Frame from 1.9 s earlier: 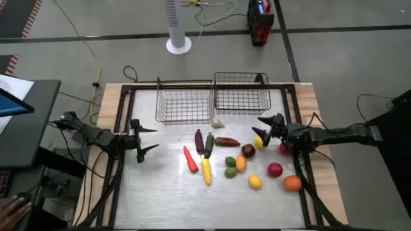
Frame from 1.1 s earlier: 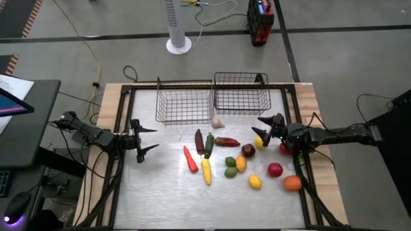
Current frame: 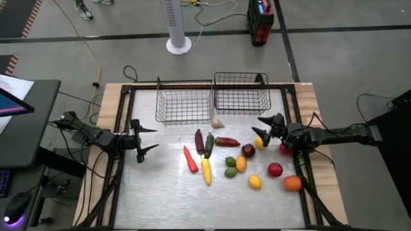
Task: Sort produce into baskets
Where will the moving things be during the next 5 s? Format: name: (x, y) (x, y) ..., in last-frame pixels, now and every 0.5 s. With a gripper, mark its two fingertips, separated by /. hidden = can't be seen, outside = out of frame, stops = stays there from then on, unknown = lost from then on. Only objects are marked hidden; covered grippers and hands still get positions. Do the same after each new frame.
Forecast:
dark red chili pepper: (227, 142) (227, 142) (227, 142) (227, 142) (227, 142) (227, 142) hidden hidden (233, 93) (233, 97) (233, 101)
robot's left gripper: (157, 132)/(159, 144) (158, 140)/(156, 153) (155, 134)/(153, 146) (130, 115)/(127, 127) (147, 117)/(148, 127) (150, 111)/(153, 123) (161, 106)/(167, 119) (176, 100)/(179, 112) (173, 93)/(177, 104) (163, 95)/(167, 106) (162, 96)/(166, 107)
robot's right gripper: (252, 128)/(258, 119) (252, 125)/(258, 116) (251, 126)/(256, 117) (244, 144)/(246, 131) (224, 146)/(226, 133) (223, 148)/(225, 136) (223, 139)/(225, 134) (219, 114)/(222, 107) (227, 94)/(233, 85) (213, 137)/(217, 126) (202, 160)/(205, 148)

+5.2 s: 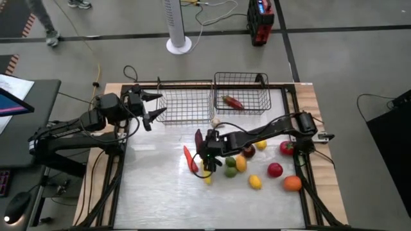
dark purple pepper: (199, 142) (200, 140) (200, 138) (200, 137) (200, 137) (200, 137) (202, 138) (211, 139) hidden (229, 141) (228, 144)
yellow corn cob: (206, 171) hidden hidden hidden (208, 165) (208, 165) (211, 165) stops
robot's right gripper: (201, 158)/(202, 146) (201, 162)/(198, 151) (201, 158)/(198, 152) (202, 154)/(200, 150) (204, 149)/(202, 145) (203, 149)/(202, 148) (200, 147)/(200, 147) (216, 126)/(216, 126) (234, 92)/(235, 92) (233, 107)/(237, 99) (225, 142)/(230, 133)

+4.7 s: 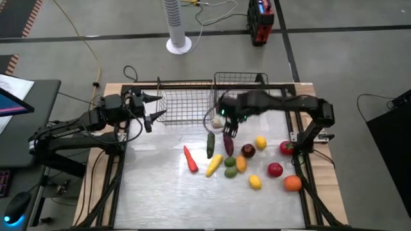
dark purple pepper: (229, 143) (228, 144) (228, 144) hidden hidden hidden (256, 97) stops
robot's right gripper: (228, 126)/(232, 117) (224, 143)/(229, 135) (223, 143)/(228, 136) (226, 144)/(228, 139) (228, 117)/(231, 109) (237, 99)/(242, 89) (215, 157)/(213, 144) (216, 171)/(212, 160) (218, 163)/(215, 156) (219, 149)/(217, 145) (233, 107)/(234, 102)

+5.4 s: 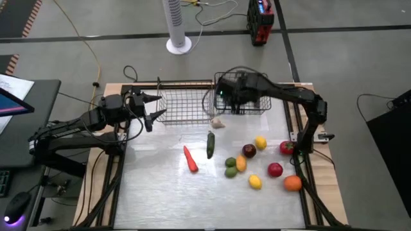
bright red-orange pepper: (191, 160) (191, 160) (191, 160) (190, 161) (189, 163) (188, 165) (198, 155) (216, 122) (230, 94) hidden (240, 93)
robot's left gripper: (162, 98)/(166, 109) (162, 98)/(166, 109) (162, 99)/(166, 110) (165, 107)/(167, 118) stops
robot's right gripper: (237, 95)/(237, 90) (238, 104)/(241, 94) (211, 146)/(212, 134) (198, 157)/(201, 146) (185, 168)/(188, 157) (191, 169)/(194, 159) (198, 165)/(199, 160) (221, 124)/(223, 117) (239, 91)/(243, 83) (230, 111)/(234, 101) (245, 146)/(248, 136)

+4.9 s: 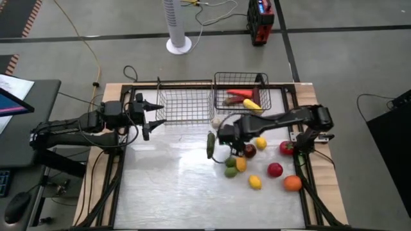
green lime: (231, 162) (231, 162) hidden hidden hidden hidden hidden hidden (191, 104) (184, 102) (184, 101)
robot's right gripper: (239, 141)/(241, 131) (250, 155)/(253, 145) (227, 169)/(227, 158) (232, 166)/(231, 156) (232, 160)/(232, 153) (230, 138)/(230, 132) (232, 113)/(233, 107) (196, 106)/(197, 99) (202, 119)/(205, 106) (204, 142)/(210, 131) (206, 143)/(214, 134)

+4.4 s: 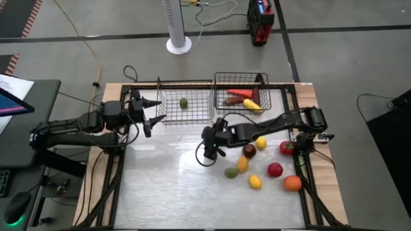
dark green cucumber: hidden hidden (214, 142) (214, 138) (213, 133) (225, 107) (234, 96) (238, 108) stops
robot's right gripper: (203, 143)/(208, 132) (206, 142)/(213, 134) (211, 147)/(216, 138) (213, 148)/(215, 143) (211, 137)/(213, 131) (216, 108)/(219, 101) (232, 98)/(238, 89) (222, 135)/(226, 124) (216, 136)/(221, 127) (216, 129)/(222, 121) (218, 127)/(220, 124)

